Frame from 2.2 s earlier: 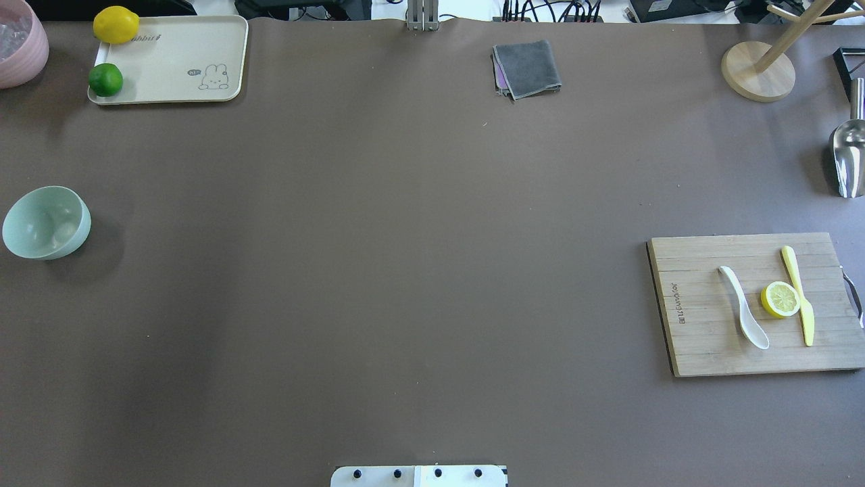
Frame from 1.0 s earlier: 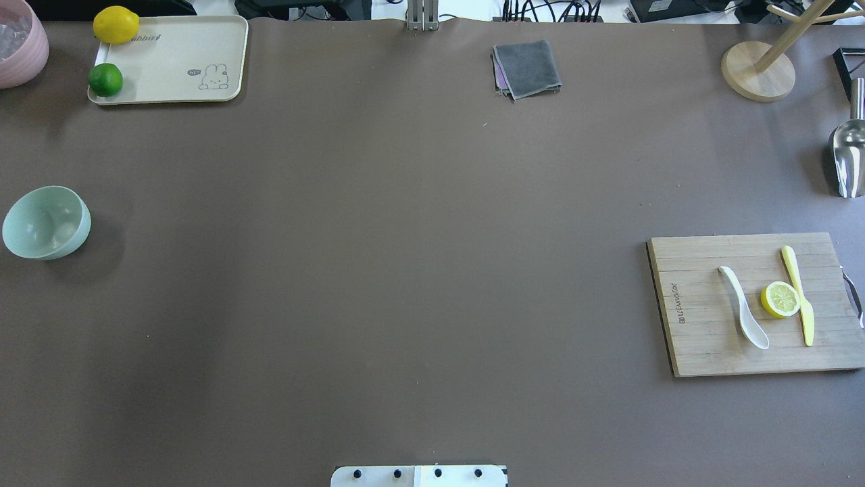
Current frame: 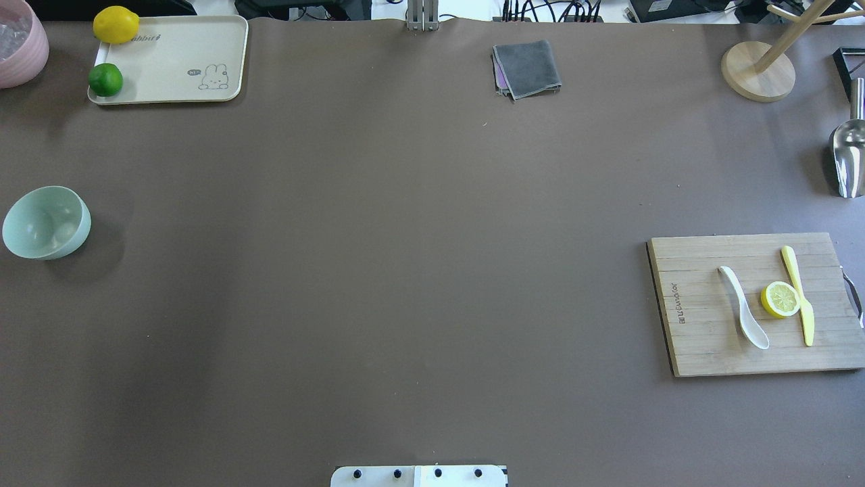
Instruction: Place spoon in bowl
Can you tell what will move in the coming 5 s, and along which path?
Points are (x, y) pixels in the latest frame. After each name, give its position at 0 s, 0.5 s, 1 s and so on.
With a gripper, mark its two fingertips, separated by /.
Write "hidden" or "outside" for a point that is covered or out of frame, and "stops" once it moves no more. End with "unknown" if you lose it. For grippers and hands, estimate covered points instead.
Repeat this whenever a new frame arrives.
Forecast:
mint green bowl: (47, 223) (47, 223) (47, 223) (47, 223) (47, 223) (48, 223) (51, 226) (133, 179) (220, 134) (344, 165) (402, 202)
robot's left gripper: outside outside outside outside outside/(22, 208) outside/(38, 222) (25, 224)/(30, 224) (80, 180)/(82, 180) (189, 146)/(191, 145) (320, 177)/(322, 177) (367, 213)/(369, 212)
robot's right gripper: outside outside outside outside outside (837, 158)/outside (806, 159)/(854, 160) (800, 161)/(849, 163) (778, 168)/(828, 173) (749, 210)/(800, 212) (735, 234)/(785, 234)

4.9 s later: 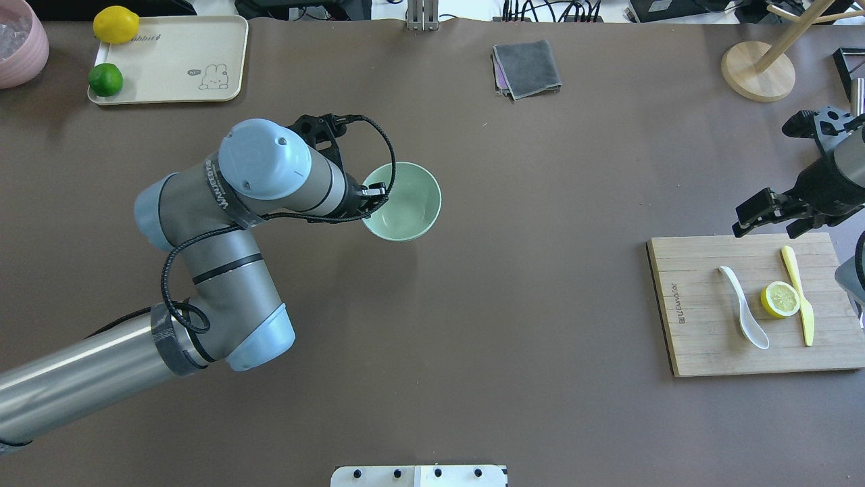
white soup spoon: (746, 311) (746, 311) (746, 311) (746, 311) (746, 311) (746, 311) (746, 311) (746, 311) (745, 311) (741, 304) (726, 273)
robot's left gripper: (364, 211)/(366, 210) (372, 216)/(375, 215) (368, 216)/(382, 212) (354, 213)/(402, 200) (350, 207)/(399, 195) (349, 206)/(398, 195) (346, 208)/(395, 197) (343, 210)/(391, 198) (340, 211)/(389, 199) (339, 210)/(388, 199) (324, 196)/(373, 188)
robot's right gripper: (736, 232)/(787, 232) (726, 243)/(776, 243) (715, 256)/(765, 254) (716, 263)/(767, 258) (709, 266)/(753, 260) (711, 270)/(749, 264) (716, 280)/(756, 274) (717, 287)/(748, 283) (720, 289)/(741, 286) (725, 289)/(734, 287) (721, 276)/(729, 274)

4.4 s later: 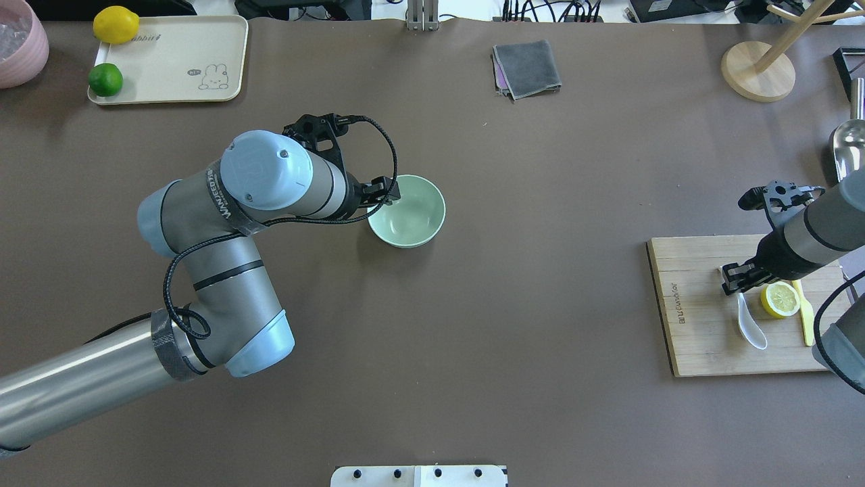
white soup spoon: (745, 311) (730, 281) (715, 250) (687, 217) (619, 184) (544, 175) (477, 175) (439, 194) (429, 195) (411, 196) (407, 202)
robot's left gripper: (340, 210)/(388, 199) (334, 204)/(383, 193) (277, 164)/(327, 160) (219, 117)/(269, 114) (131, 98)/(183, 102) (40, 93)/(95, 105) (9, 116)/(65, 129) stops
robot's right gripper: (723, 289)/(738, 287) (721, 281)/(730, 280) (717, 249)/(726, 247) (673, 186)/(682, 185) (598, 157)/(608, 156) (509, 145)/(519, 145) (450, 142)/(460, 142) (434, 169)/(444, 169) (423, 169)/(432, 169) (404, 171)/(414, 171) (400, 178)/(410, 178)

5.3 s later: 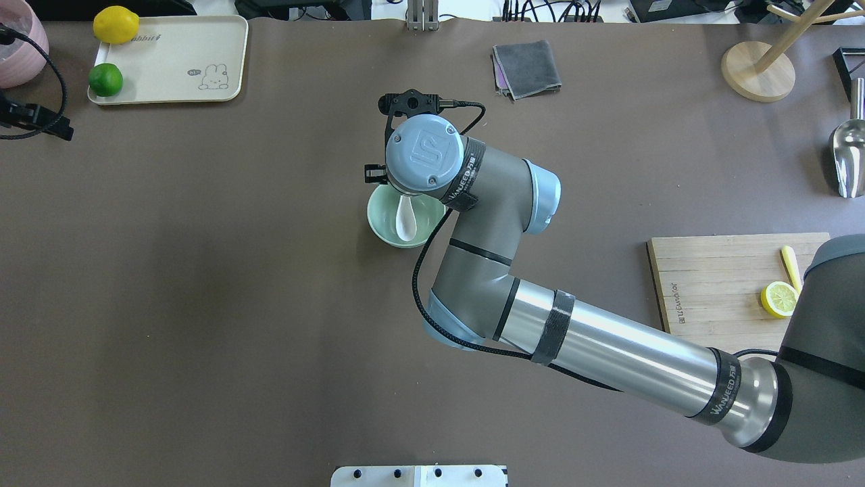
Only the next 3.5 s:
robot's left gripper: (13, 121)/(68, 133) (12, 122)/(67, 135) (8, 120)/(63, 133) outside/(20, 130) outside outside outside outside
robot's right gripper: (400, 178)/(410, 178) (384, 166)/(428, 166) (422, 140)/(476, 141) (593, 134)/(650, 129) (766, 145)/(820, 134) outside outside outside

